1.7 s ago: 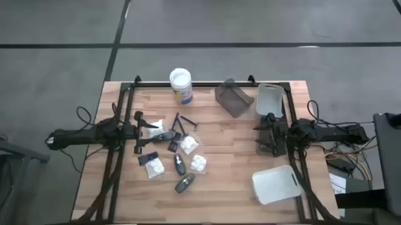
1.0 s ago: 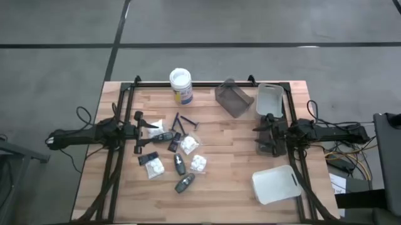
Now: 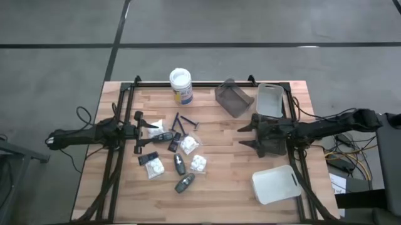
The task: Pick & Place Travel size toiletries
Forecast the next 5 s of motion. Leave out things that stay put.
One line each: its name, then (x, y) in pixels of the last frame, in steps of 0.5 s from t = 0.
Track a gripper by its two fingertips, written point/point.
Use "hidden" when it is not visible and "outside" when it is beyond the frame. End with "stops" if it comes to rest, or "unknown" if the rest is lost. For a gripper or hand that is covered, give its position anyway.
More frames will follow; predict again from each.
bag of cotton balls: (199, 164) (199, 164) (199, 164) (199, 164) (199, 164) (198, 164) (198, 164) (198, 164) (200, 162) (202, 161) (208, 156)
robot's right gripper: (238, 142)/(236, 132) (217, 150)/(215, 141) (204, 163)/(201, 153) (201, 168)/(199, 159) (201, 170)/(199, 163) (201, 169)/(200, 163) (199, 169)/(198, 166) (201, 166)/(201, 166) (202, 165)/(202, 165) (204, 164)/(204, 164) (210, 159)/(210, 159)

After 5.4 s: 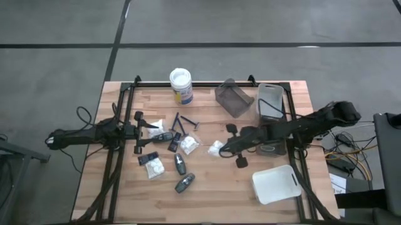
bag of cotton balls: (216, 149) (227, 135) (234, 115) (239, 93) (241, 86) (236, 87) (229, 88) (226, 89) (226, 90) stops
robot's right gripper: (220, 151)/(220, 151) (232, 136)/(232, 136) (236, 119)/(236, 119) (242, 95)/(242, 95) (245, 89)/(245, 89) (235, 89)/(235, 89) (228, 90)/(228, 90) (230, 90)/(230, 90) (226, 93)/(226, 93) (226, 93)/(228, 91) (226, 95)/(232, 90)

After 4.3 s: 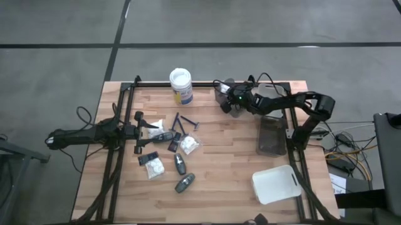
robot's right gripper: (226, 92)/(226, 92) (226, 94)/(231, 90) (227, 97)/(234, 90) (227, 101)/(232, 95) (222, 114)/(225, 108) (214, 123)/(215, 118) (211, 127)/(213, 122) (193, 137)/(194, 130) (183, 144)/(183, 137) (188, 146)/(187, 140) (189, 144)/(189, 143)

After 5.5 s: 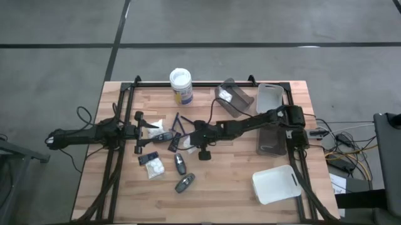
bag of cotton balls: (191, 143) (197, 137) (208, 134) (211, 122) (214, 109) (219, 96) (226, 88) (228, 87) stops
robot's right gripper: (191, 144)/(191, 144) (198, 138)/(198, 138) (209, 134)/(209, 134) (211, 125)/(211, 125) (214, 108)/(214, 108) (219, 96)/(219, 96) (228, 85)/(228, 85) (230, 85)/(230, 85) (227, 88)/(227, 88) (228, 89)/(229, 88) (227, 90)/(232, 87)

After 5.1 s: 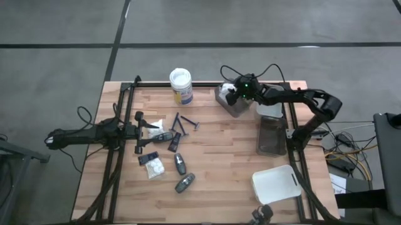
blue disposable razor: (190, 122) (190, 122) (190, 122) (190, 122) (190, 122) (190, 122) (190, 122) (190, 122) (192, 122) (195, 122) (198, 117)
robot's right gripper: (228, 90)/(233, 86) (232, 88)/(237, 84) (229, 93)/(232, 90) (214, 105)/(215, 103) (194, 118)/(195, 116) (188, 124)/(190, 118) (190, 123)/(192, 117) (193, 124)/(194, 120) (196, 124)/(197, 122) (197, 124)/(198, 123) (200, 119)/(201, 118)

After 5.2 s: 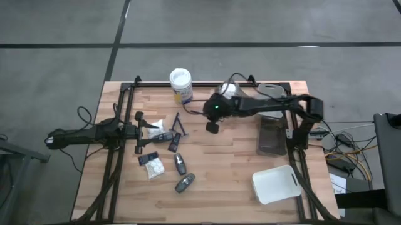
blue disposable razor: (200, 114) (221, 103) (241, 95) (252, 93) (258, 95) (263, 94) (267, 95) (266, 96) (266, 97) hidden hidden
robot's right gripper: (204, 115)/(205, 114) (221, 105)/(221, 104) (239, 97)/(240, 96) (252, 96)/(253, 95) (260, 100)/(260, 99) (264, 97)/(264, 96) (268, 100)/(269, 99) (264, 100)/(266, 99) (261, 100)/(265, 100) (255, 98)/(260, 96) (249, 99)/(253, 98)

